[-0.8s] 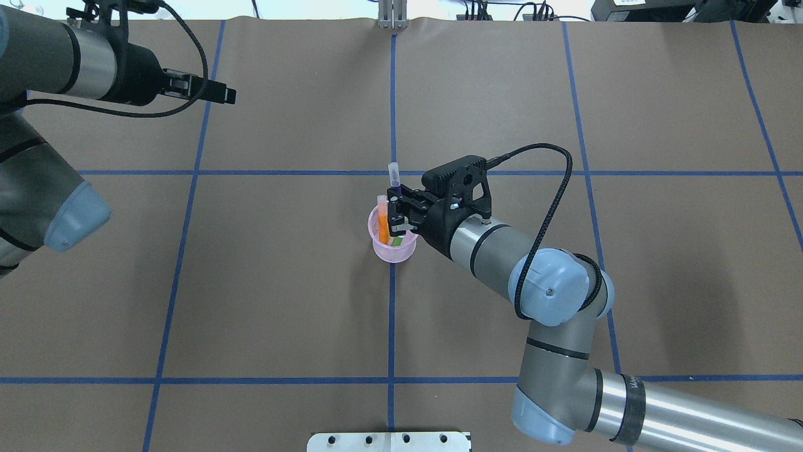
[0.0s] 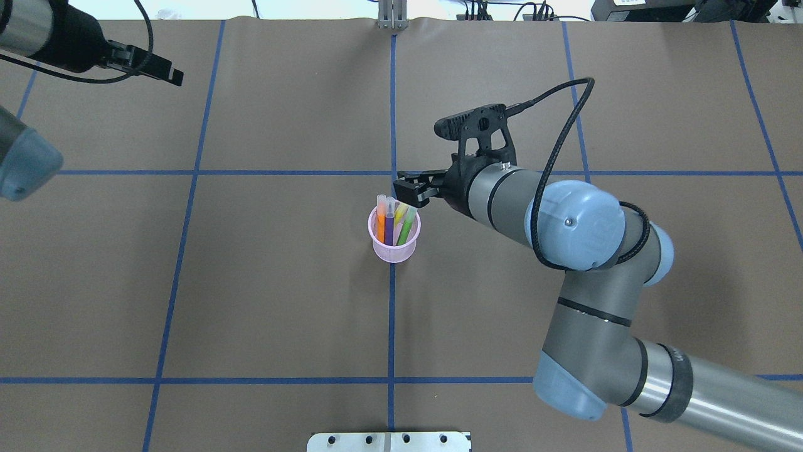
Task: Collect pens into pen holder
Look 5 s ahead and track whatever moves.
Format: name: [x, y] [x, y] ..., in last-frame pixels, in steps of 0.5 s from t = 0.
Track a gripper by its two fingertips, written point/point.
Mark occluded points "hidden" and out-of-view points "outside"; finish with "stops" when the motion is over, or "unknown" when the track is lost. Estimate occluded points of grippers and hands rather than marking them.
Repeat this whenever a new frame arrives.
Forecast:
robot's left gripper: [143, 70]/[184, 80] [21, 58]/[68, 68] outside outside outside outside outside stops
robot's right gripper: [398, 178]/[447, 162] [524, 151]/[579, 139] [637, 144]/[693, 129] [705, 161]/[765, 150] [778, 141]/outside outside outside outside outside outside outside

